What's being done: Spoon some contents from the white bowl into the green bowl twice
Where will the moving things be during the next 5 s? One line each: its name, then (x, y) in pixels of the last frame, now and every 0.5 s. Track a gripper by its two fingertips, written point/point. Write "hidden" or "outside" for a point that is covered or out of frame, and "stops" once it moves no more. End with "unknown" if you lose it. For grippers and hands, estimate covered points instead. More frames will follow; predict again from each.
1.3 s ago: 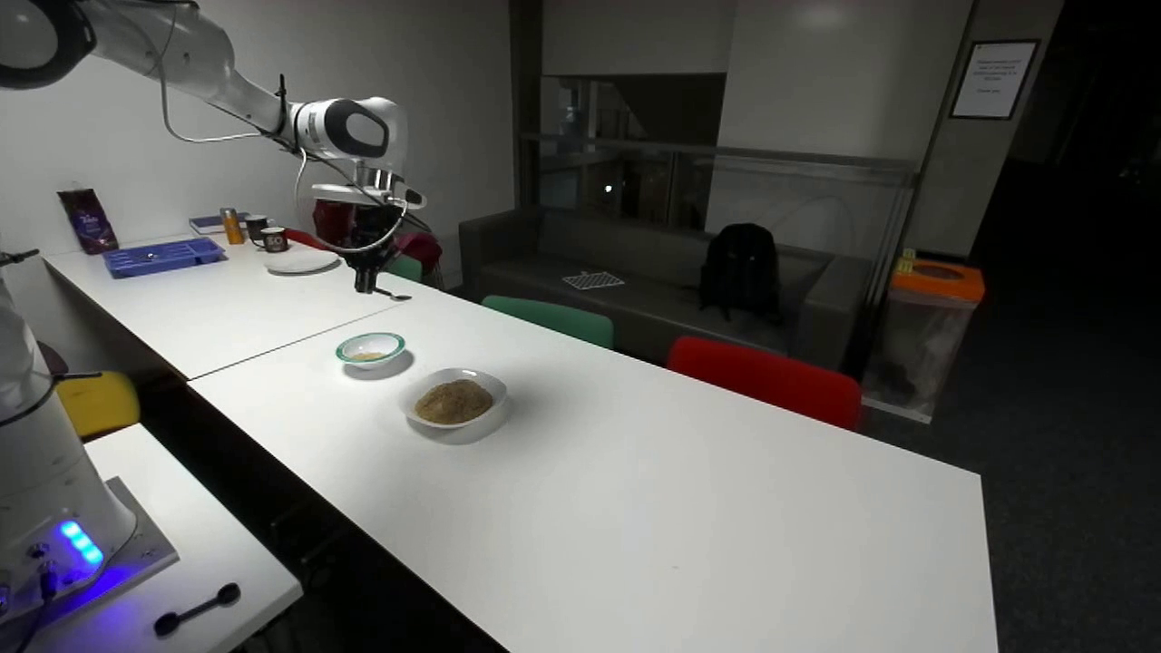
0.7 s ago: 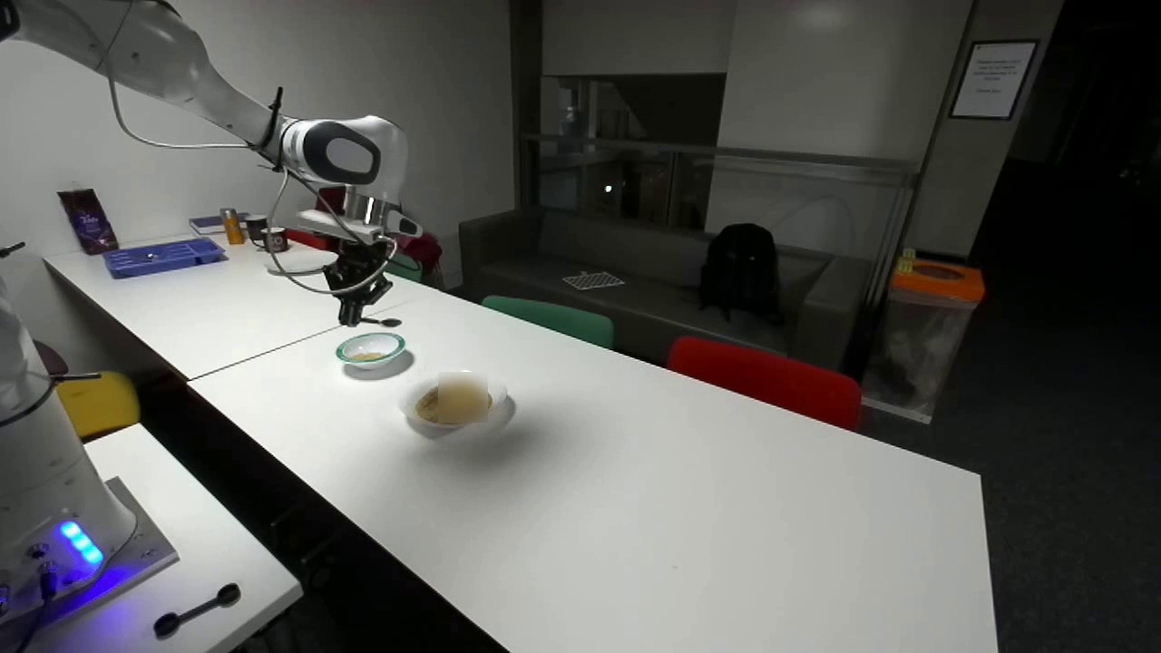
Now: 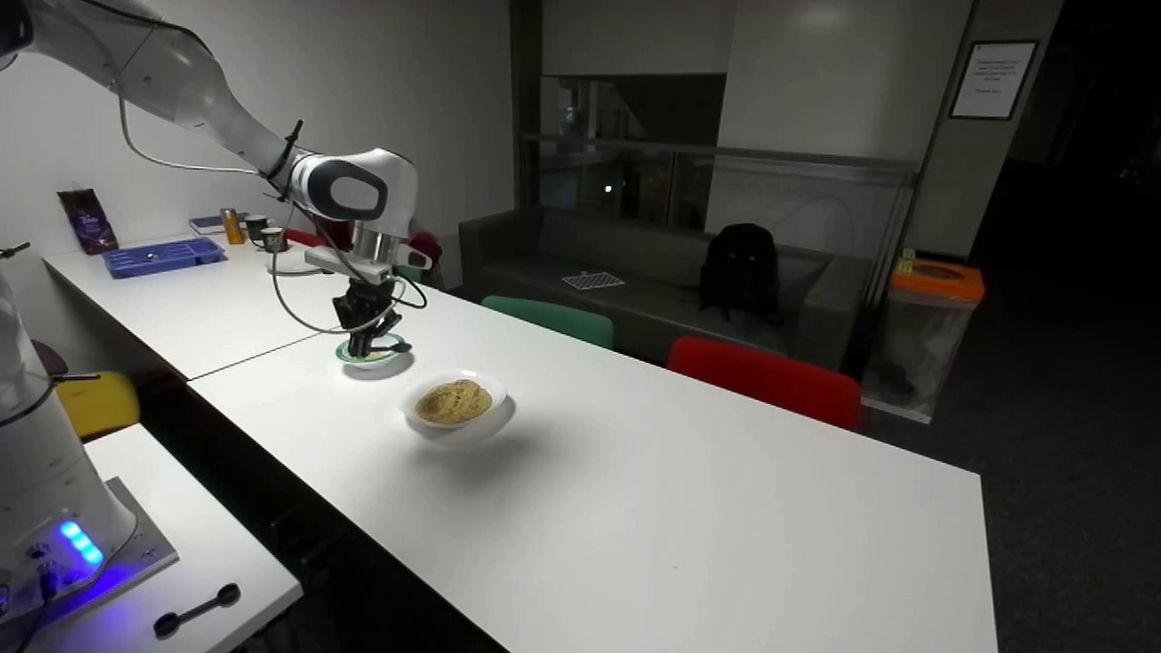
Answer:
black-handled spoon: (383, 348) (396, 364) (405, 373) (414, 382) (421, 392) (425, 403) stops
gripper: (362, 359)/(356, 358) (374, 376)/(369, 375) (385, 396)/(381, 395) (403, 400)/(398, 399) (403, 408)/(399, 407) (404, 418)/(399, 416) (414, 413)/(409, 411) (412, 420)/(408, 418) (421, 423)/(396, 416) (432, 413)/(392, 402) (438, 369)/(398, 361)

